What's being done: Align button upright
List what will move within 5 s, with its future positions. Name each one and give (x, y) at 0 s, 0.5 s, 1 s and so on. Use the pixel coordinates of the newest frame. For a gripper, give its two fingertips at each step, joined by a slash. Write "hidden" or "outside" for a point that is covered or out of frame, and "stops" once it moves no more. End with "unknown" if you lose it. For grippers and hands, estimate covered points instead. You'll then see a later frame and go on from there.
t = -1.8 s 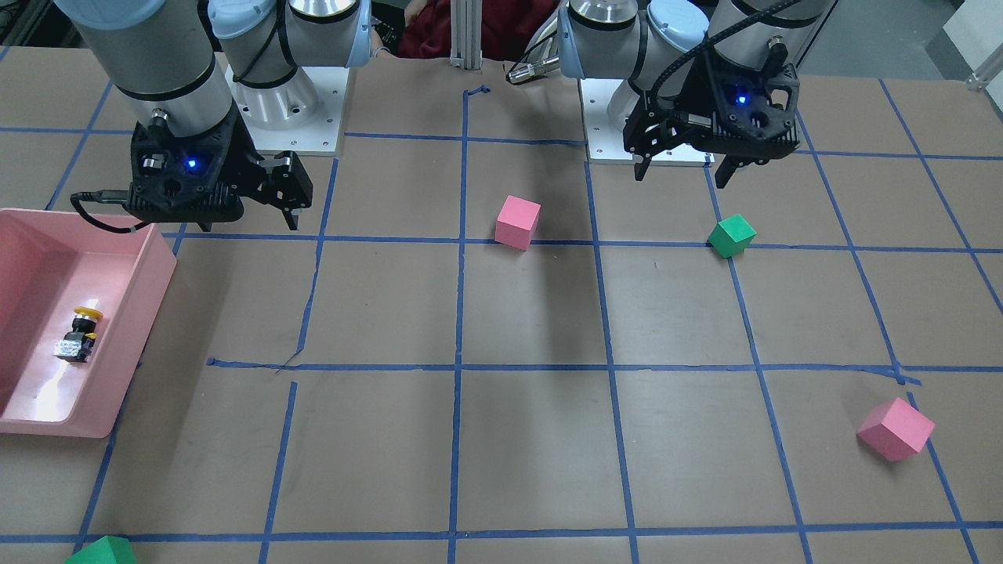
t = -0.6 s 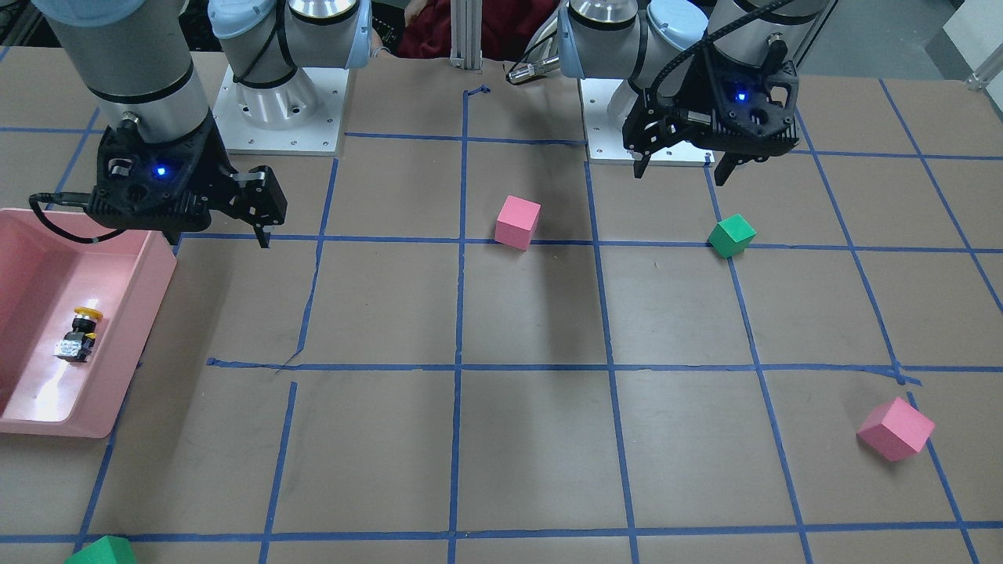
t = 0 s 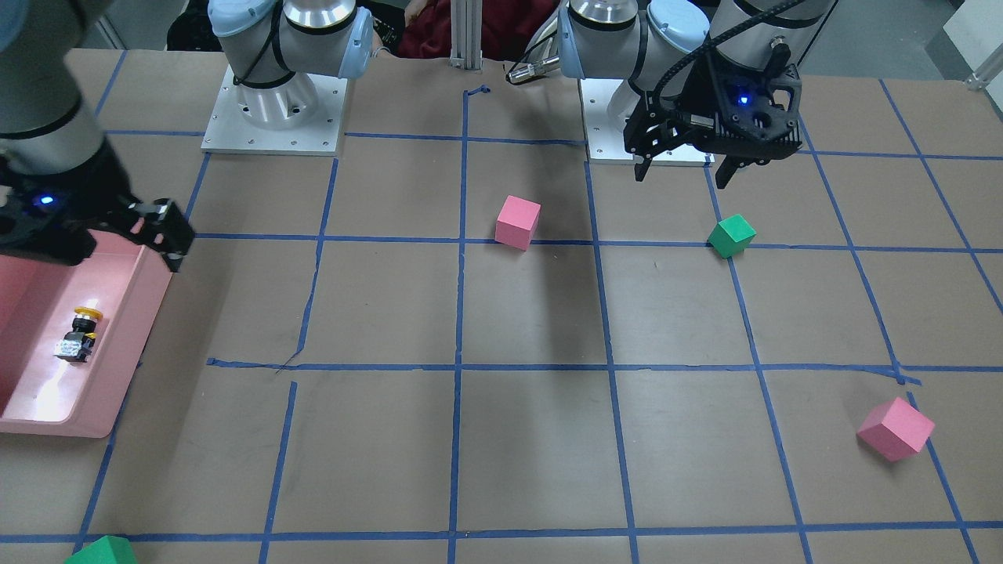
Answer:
yellow-capped push button: (78, 335) (78, 335) (78, 335) (78, 335) (75, 333) (72, 332) (63, 326) (49, 317) (115, 331) (248, 363) (380, 394)
robot's right gripper: (176, 265)/(96, 252) (87, 295)/(16, 281) (64, 316)/(2, 305) (81, 336)/(24, 326) (95, 342)/(41, 332) (90, 340)/(65, 335) (67, 326)/(43, 321) (39, 314)/(9, 310) (157, 339)/(125, 335) (344, 379)/(317, 374) (433, 403)/(408, 399)

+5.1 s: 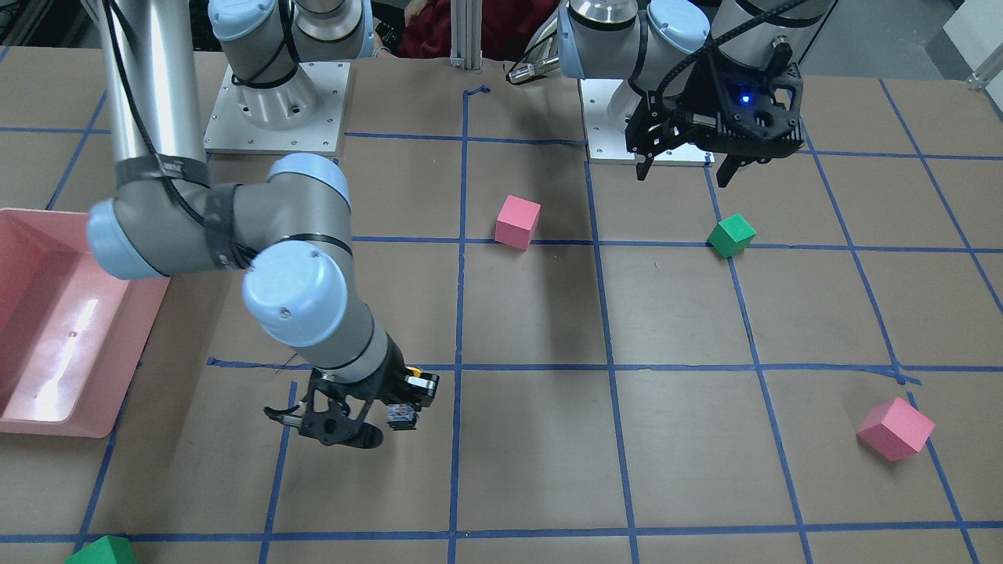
yellow-capped push button: (407, 401) hidden hidden hidden hidden (473, 421) (473, 421) (473, 421) (472, 423) (471, 425) (462, 413)
robot's left gripper: (715, 182)/(642, 177) (711, 192)/(639, 186) (679, 208)/(609, 201) (647, 227)/(581, 220) (605, 253)/(548, 248) (552, 301)/(499, 297) (507, 357)/(457, 358) (494, 395)/(445, 397) (492, 405)/(451, 407) (487, 408)/(461, 410) (474, 398)/(446, 398)
robot's right gripper: (442, 404)/(416, 400) (470, 416)/(445, 414) (486, 419)/(460, 418) (496, 405)/(442, 404) (403, 372)/(335, 372) (281, 290)/(199, 291) (268, 236)/(185, 240) (270, 237)/(189, 242) stops

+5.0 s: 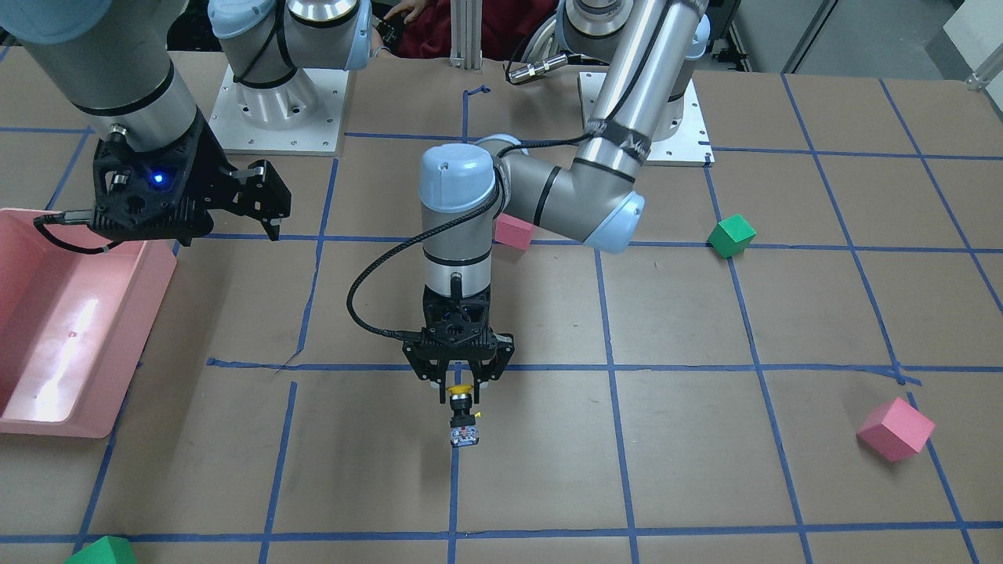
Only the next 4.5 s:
yellow-capped push button: (462, 417) (454, 368) (445, 341) (440, 351) (447, 352) (451, 356) (451, 367) stops
robot's left gripper: (475, 402)/(447, 402) (463, 333)/(436, 338) (445, 320)/(423, 334) (447, 337)/(430, 354) (452, 335)/(438, 353) (460, 336)/(443, 360) (492, 337)/(462, 374) (537, 311)/(480, 330) (618, 247)/(547, 245) (667, 203)/(590, 197)

